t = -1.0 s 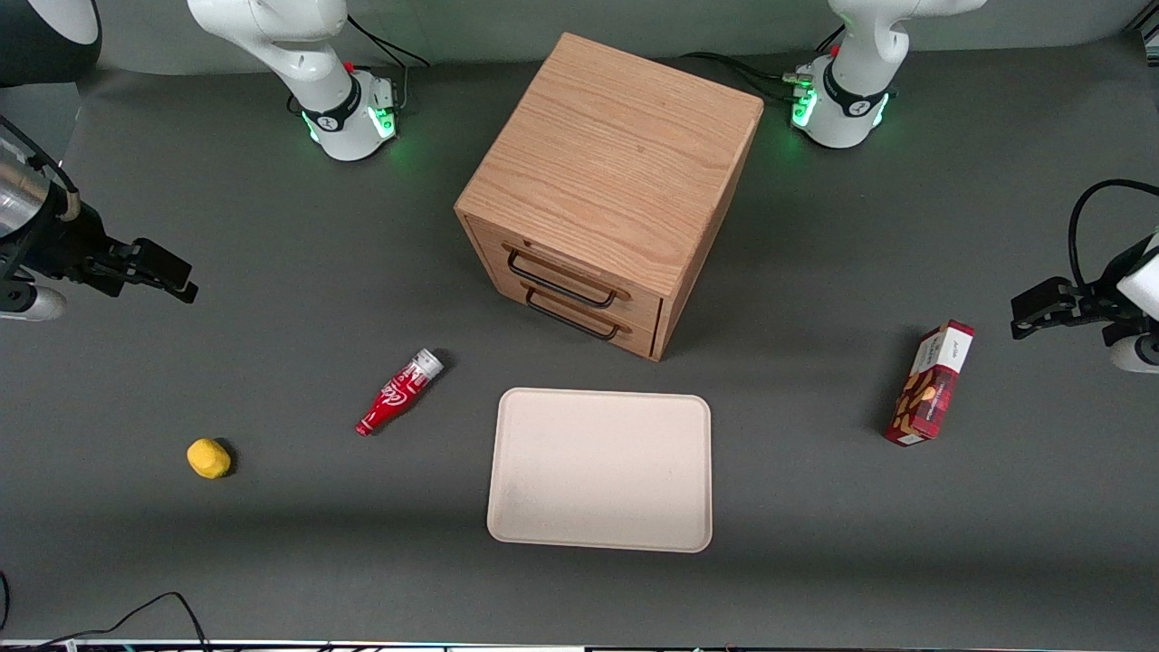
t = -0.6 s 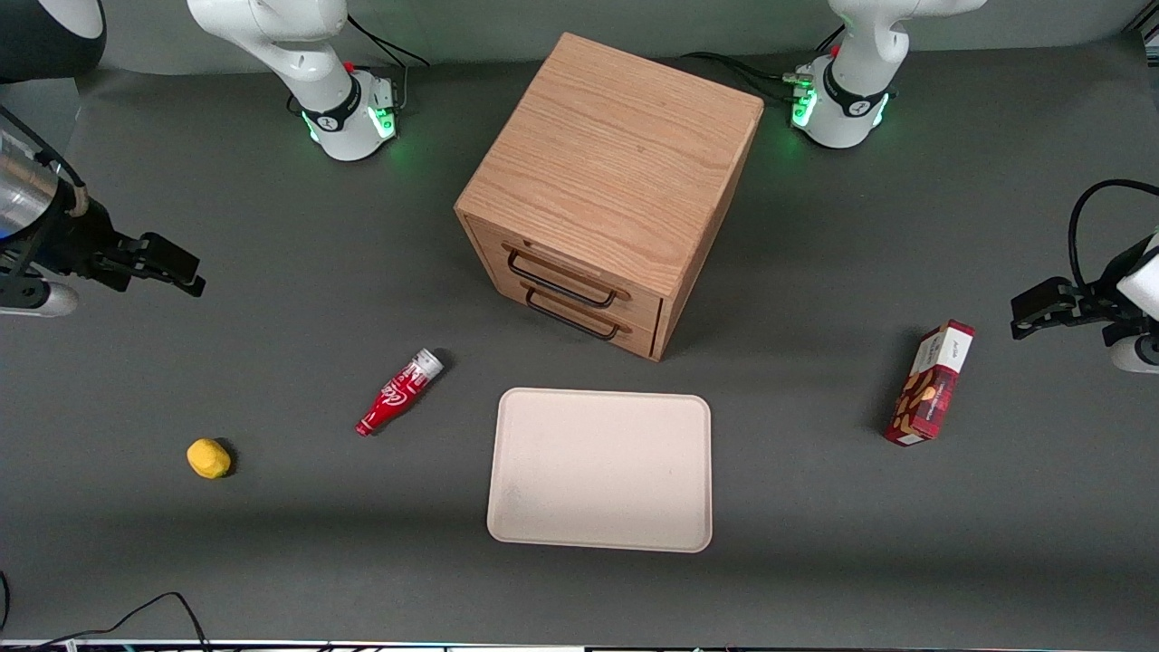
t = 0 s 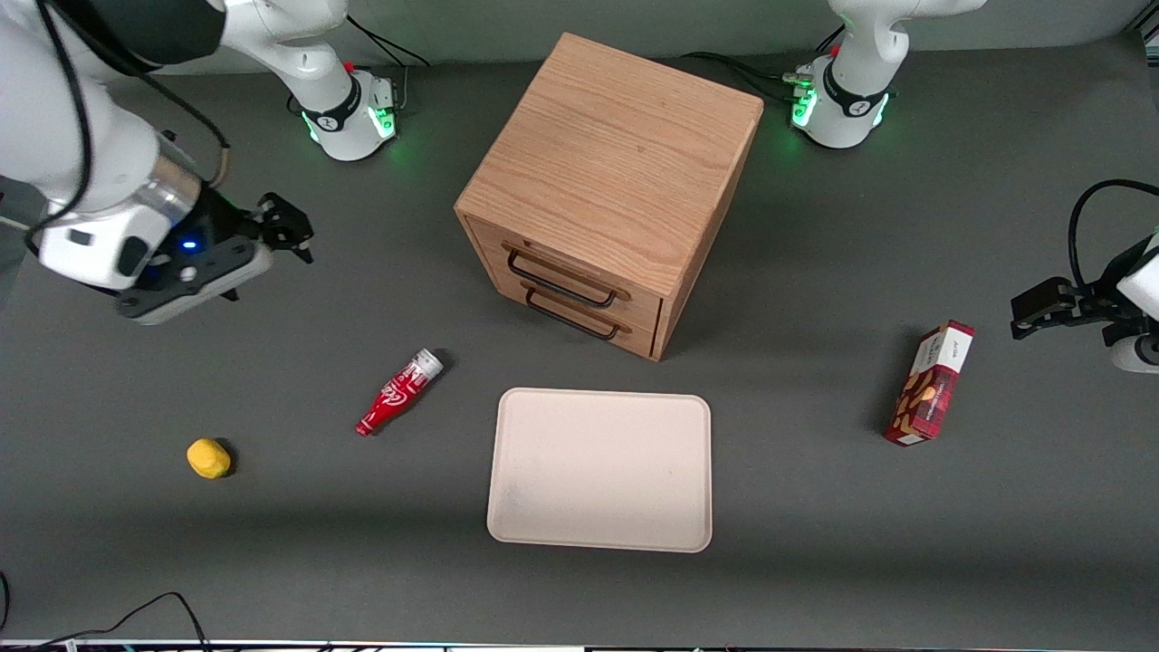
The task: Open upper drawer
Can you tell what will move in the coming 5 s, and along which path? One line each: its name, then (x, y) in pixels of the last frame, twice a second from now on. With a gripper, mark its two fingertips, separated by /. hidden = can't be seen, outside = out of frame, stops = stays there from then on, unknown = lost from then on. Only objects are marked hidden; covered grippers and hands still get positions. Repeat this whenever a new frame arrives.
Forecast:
wooden upper drawer with black handle: (594, 216) (594, 216) (594, 216) (594, 216) (594, 216) (594, 216) (592, 219) (578, 247) (563, 276) (549, 303) (542, 317)
left gripper: (310, 259)/(306, 235) (424, 205)/(404, 184) (475, 225)/(452, 208) (526, 245)/(501, 231) (545, 259)/(522, 248) (553, 272)/(534, 261) (559, 286)/(543, 277) (539, 316)/(521, 307) (519, 347)/(500, 337) (498, 373)/(478, 362) (475, 376)/(454, 361)

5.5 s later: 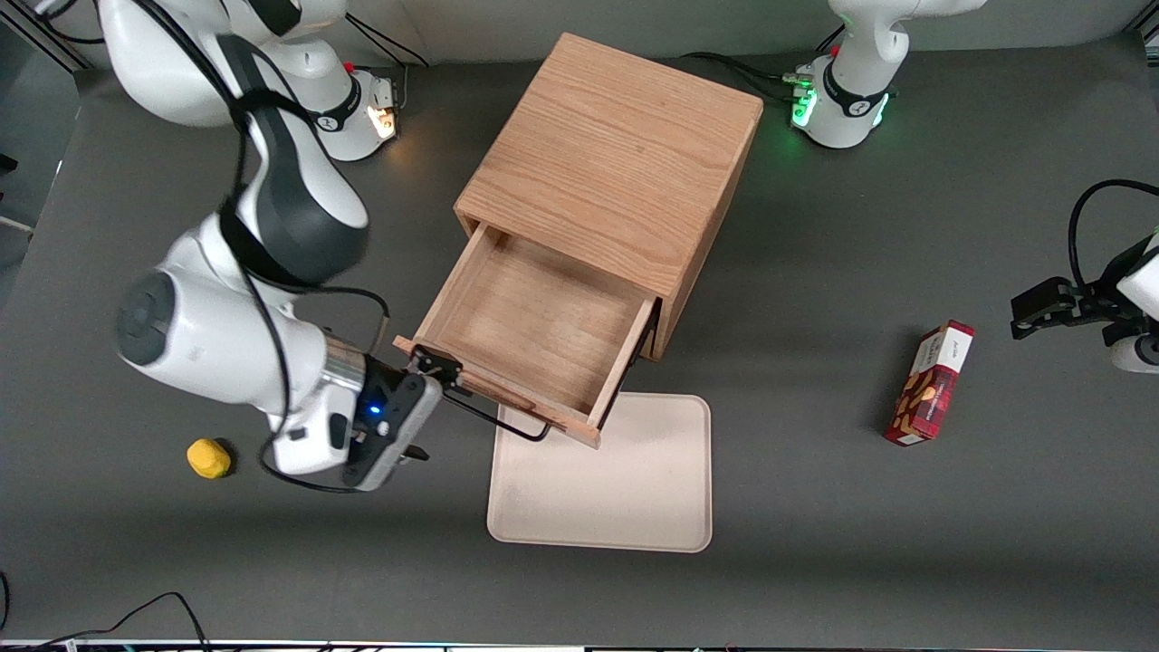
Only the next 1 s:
left gripper: (455, 379)/(433, 360) (354, 342)/(350, 311) (236, 301)/(237, 274)

